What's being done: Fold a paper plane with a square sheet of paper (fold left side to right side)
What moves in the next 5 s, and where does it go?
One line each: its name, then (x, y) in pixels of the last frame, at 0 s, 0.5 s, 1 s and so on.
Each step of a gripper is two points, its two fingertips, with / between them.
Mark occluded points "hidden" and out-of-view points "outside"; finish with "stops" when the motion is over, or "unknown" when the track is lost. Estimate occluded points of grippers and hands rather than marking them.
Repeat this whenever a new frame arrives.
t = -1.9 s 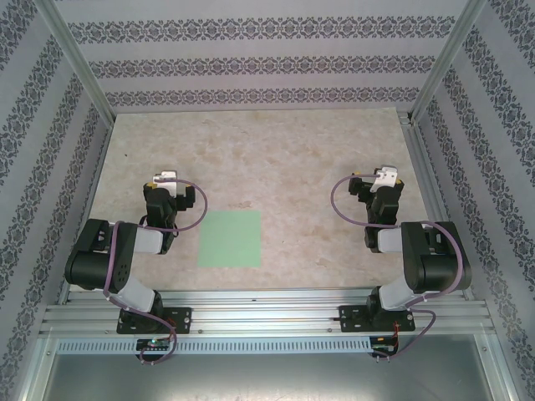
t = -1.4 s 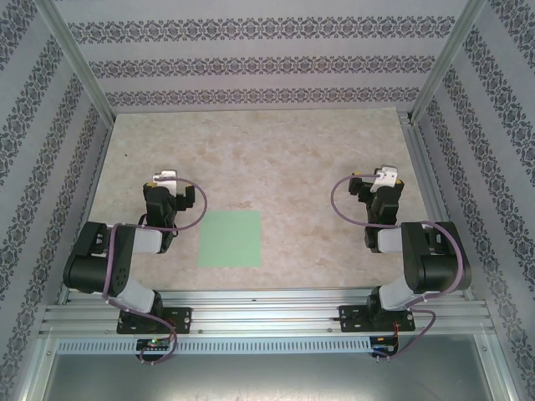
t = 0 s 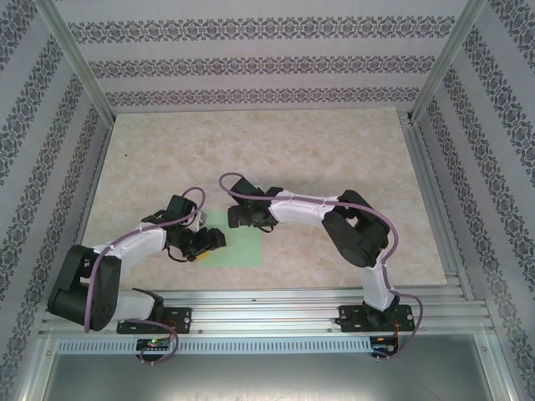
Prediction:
green paper sheet: (231, 238) (229, 236) (245, 222) (269, 200) (276, 190) (276, 197) (259, 223) (260, 223) (265, 222) (271, 221) (271, 222)
robot's left gripper: (209, 255)/(225, 247) (212, 253)/(226, 246) (211, 234)/(227, 227) (217, 191)/(233, 188) (250, 179)/(256, 183) (256, 188)/(256, 188) (241, 216)/(241, 216) (240, 218)/(249, 215) (257, 215)/(266, 212) (264, 216)/(271, 213) (265, 215)/(271, 213)
robot's right gripper: (235, 222)/(261, 220) (229, 227)/(248, 226) (242, 220)/(248, 220) (280, 184)/(283, 184) (283, 183)/(285, 181) (296, 179)/(312, 179) (290, 205)/(303, 209) (274, 223)/(281, 226) (274, 219)/(282, 223) (269, 199)/(278, 206) (269, 204)/(271, 206)

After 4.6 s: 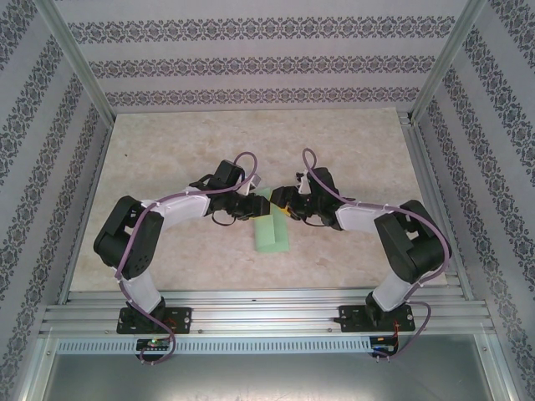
robot's left gripper: (264, 215)/(271, 213) (265, 215)/(271, 213) (252, 214)/(265, 211) (254, 226)/(270, 224) (254, 226)/(270, 224) stops
robot's right gripper: (268, 200)/(277, 208) (269, 205)/(270, 206) (276, 208)/(276, 208) (277, 208)/(280, 210) (295, 203)/(302, 208) (297, 211)/(305, 215) (298, 215)/(305, 219) (294, 215)/(301, 219) (289, 217)/(295, 221) (283, 220)/(285, 221) (282, 220)/(284, 221)

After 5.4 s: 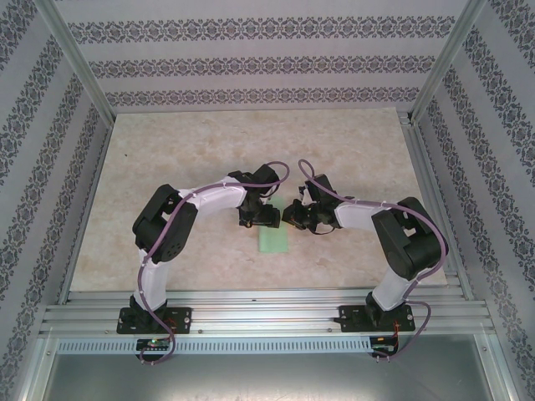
robot's left gripper: (255, 227)/(273, 228) (255, 226)/(274, 227) (255, 226)/(273, 228) (255, 226)/(273, 228) (255, 226)/(273, 228) (254, 226)/(273, 227) (254, 226)/(273, 227) (255, 226)/(273, 227) (254, 226)/(273, 227) (256, 223)/(276, 223) (267, 204)/(280, 202)

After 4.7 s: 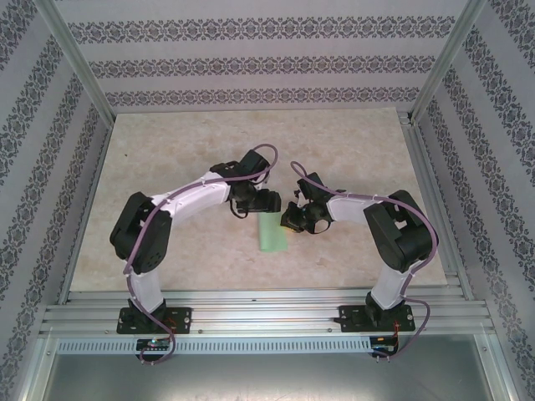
robot's left gripper: (256, 211)/(275, 210) (269, 213)/(279, 212) (264, 221)/(272, 220) (260, 225)/(268, 225) (260, 226)/(268, 225) (260, 226)/(269, 225) (260, 223)/(271, 222) (253, 213)/(264, 211) (246, 201)/(254, 199) (260, 209)/(266, 208) (257, 204)/(264, 204)
robot's right gripper: (282, 227)/(283, 228) (282, 227)/(283, 228) (282, 227)/(283, 228) (281, 226)/(283, 227) (276, 221)/(279, 223) (279, 241)/(282, 242) stops

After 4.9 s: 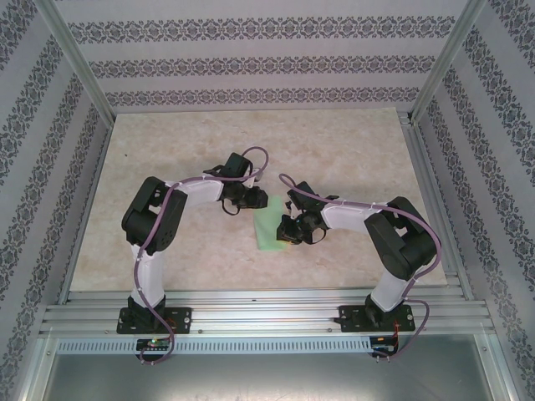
robot's left gripper: (258, 205)/(265, 204) (246, 190)/(253, 190) (256, 197)/(260, 197) (261, 208)/(266, 208) stops
robot's right gripper: (279, 241)/(282, 241) (279, 240)/(282, 241) (279, 240)/(282, 241) (281, 237)/(284, 238) (256, 236)/(259, 236) (253, 242)/(255, 241) (257, 249)/(260, 249) (263, 254)/(266, 254) (271, 220)/(278, 221) (278, 210)/(282, 212) (272, 201)/(275, 202)

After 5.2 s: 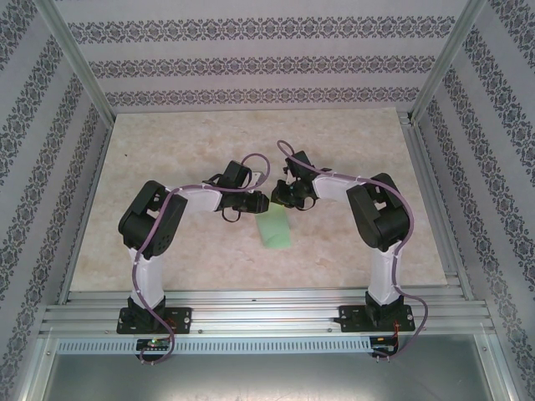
green paper sheet: (272, 221) (273, 222) (274, 221) (277, 222) (279, 222) (279, 222) (278, 220) (277, 215) (275, 209) (276, 212) (277, 215)
robot's left gripper: (263, 207)/(268, 207) (260, 219)/(266, 219) (266, 228)/(271, 229) (269, 238)/(274, 239) (275, 248)/(280, 250) (270, 231)/(275, 233) (246, 216)/(253, 214) (246, 218)/(254, 216) (237, 201)/(245, 197) (232, 191)/(240, 188) (256, 207)/(264, 205)
robot's right gripper: (272, 202)/(275, 203) (273, 202)/(276, 203) (273, 202)/(276, 203) (274, 202)/(276, 203) (274, 202)/(276, 203) (273, 201)/(277, 202) (283, 197)/(297, 200) (291, 232)/(296, 234) (280, 217)/(280, 217) (271, 218)/(271, 218) (282, 227)/(288, 231)

